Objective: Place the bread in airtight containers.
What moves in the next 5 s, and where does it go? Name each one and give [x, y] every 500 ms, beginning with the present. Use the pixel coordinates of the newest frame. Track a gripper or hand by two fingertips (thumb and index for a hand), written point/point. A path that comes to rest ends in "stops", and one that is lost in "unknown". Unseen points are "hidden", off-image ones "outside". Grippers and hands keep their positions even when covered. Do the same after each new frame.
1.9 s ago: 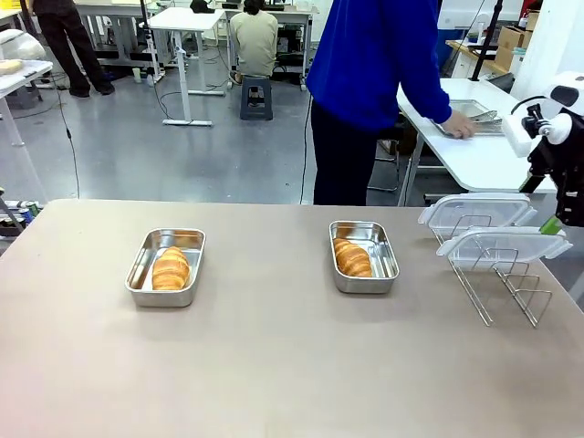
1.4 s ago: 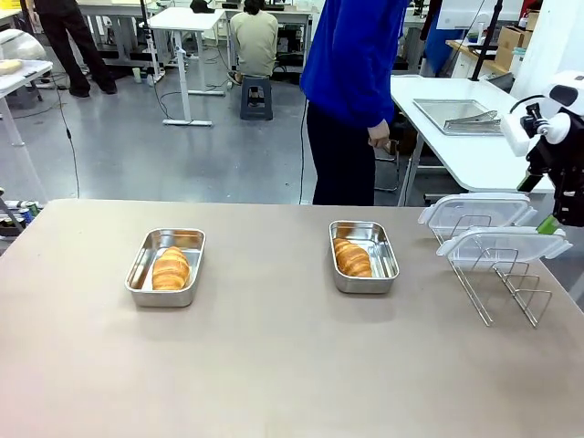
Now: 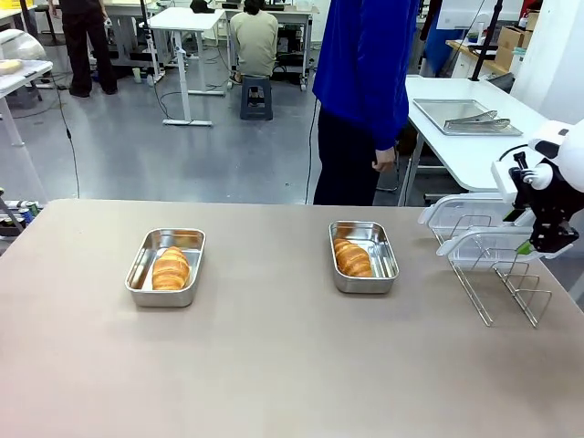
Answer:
clear plastic lid: [504, 246] [507, 235] [510, 223] [513, 211] [469, 166] [425, 121] [408, 119] [408, 113] stops
human hand on the left: outside outside outside [293, 142]/[287, 142] [260, 154]/[255, 155] [226, 165]/[224, 168] [239, 172]/[235, 177] [293, 151]/[283, 161] [368, 125]/[375, 145] [366, 131]/[368, 143] [366, 131]/[368, 143]
human hand on the right: [373, 165]/[380, 171] [373, 157]/[379, 162] [373, 148]/[378, 152] [373, 140]/[377, 143] [346, 156]/[350, 159] [319, 173]/[324, 175] [332, 175]/[332, 182] [373, 134]/[371, 150] [429, 98]/[414, 132] [427, 97]/[408, 128] [427, 96]/[408, 127]
robot's right gripper: [512, 238]/[513, 242] [512, 227]/[517, 240] [514, 231]/[517, 237] [534, 195]/[536, 202] [544, 117]/[547, 125] [447, 109]/[451, 117] [426, 104]/[429, 111] stops

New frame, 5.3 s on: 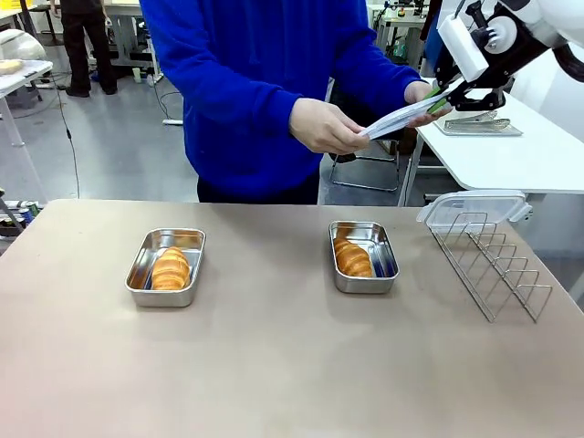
clear plastic lid: [408, 112] [378, 118] [284, 140] [187, 192] [164, 245] [165, 251] [165, 257] stops
human hand on the left: [365, 130]/[369, 142] [332, 125]/[333, 140] [245, 138]/[240, 153] [157, 187]/[143, 199] [138, 239]/[120, 250] [139, 245]/[123, 256] [140, 250]/[126, 261] [151, 240]/[138, 252] [162, 232]/[150, 241] [164, 230]/[153, 237] [164, 229]/[152, 236]
human hand on the right: [427, 96]/[408, 126] [404, 105]/[389, 125] [306, 133]/[301, 153] [210, 188]/[217, 208] [199, 238]/[211, 251] [198, 245]/[208, 259] [197, 253]/[204, 267] [186, 258]/[192, 277] [160, 277]/[166, 294] [145, 283]/[153, 296] [141, 271]/[151, 284]
robot's right gripper: [423, 91]/[437, 119] [438, 64]/[449, 94] [545, 13]/[549, 43] outside outside outside outside [563, 91]/[559, 122] [520, 125]/[524, 159] [497, 163]/[509, 195] [482, 183]/[495, 214]

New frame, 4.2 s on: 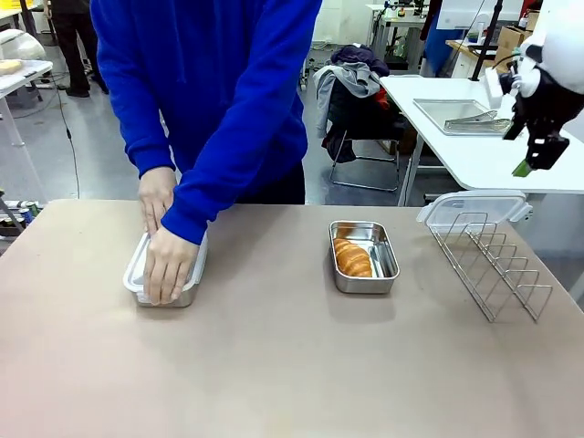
clear plastic lid: [474, 209] [474, 209] [474, 209] [475, 208] [476, 205] [476, 202] [454, 173] [433, 144] [411, 116] [409, 119] [413, 116]
human hand on the left: [164, 231]/[153, 238] [164, 229]/[153, 237] [164, 228]/[152, 235] [166, 223]/[155, 230] [172, 213]/[162, 220] [177, 203]/[170, 209] [215, 193]/[207, 199] [252, 184]/[243, 189] [290, 175]/[280, 180] [364, 113]/[360, 157] [372, 128]/[376, 144]
human hand on the right: [147, 290]/[154, 303] [143, 278]/[152, 291] [140, 266]/[151, 280] [165, 247]/[175, 260] [234, 220]/[239, 229] [302, 193]/[303, 198] [321, 179]/[323, 188] [339, 166]/[344, 177] [358, 152]/[364, 167] [427, 100]/[421, 137] [428, 100]/[414, 129]
robot's right gripper: [508, 142]/[517, 176] [491, 175]/[504, 206] [477, 186]/[488, 216] [477, 196]/[480, 204] [479, 195]/[481, 202] [483, 193]/[484, 198] [498, 149]/[500, 155] [479, 79]/[482, 87] [429, 102]/[433, 110] [426, 107]/[430, 115] [426, 107]/[430, 115]

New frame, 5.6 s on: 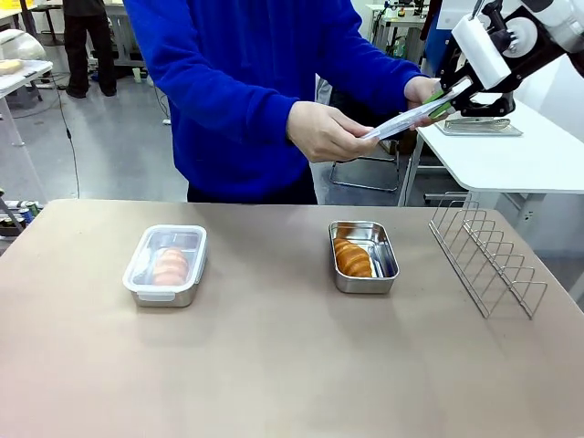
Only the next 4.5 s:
clear plastic lid: [413, 115] [413, 112] [388, 163] [362, 214] [366, 244] [364, 250] stops
human hand on the left: [375, 130]/[378, 141] [373, 128]/[377, 138] [364, 177]/[370, 192] [355, 227]/[362, 246] [368, 261]/[379, 280] [370, 265]/[378, 286] [342, 245]/[335, 257] [339, 235]/[328, 255] [276, 202]/[269, 214] [238, 182]/[233, 189]
human hand on the right: [426, 100]/[411, 128] [424, 99]/[407, 125] [394, 146]/[395, 160] [364, 193]/[383, 194] [359, 214]/[375, 216] [358, 217]/[373, 219] [376, 214]/[394, 215] [390, 242]/[399, 251] [351, 201]/[357, 208] [328, 177]/[331, 182]
robot's right gripper: [427, 106]/[431, 114] [423, 88]/[444, 128] [460, 68]/[477, 114] outside outside outside stops

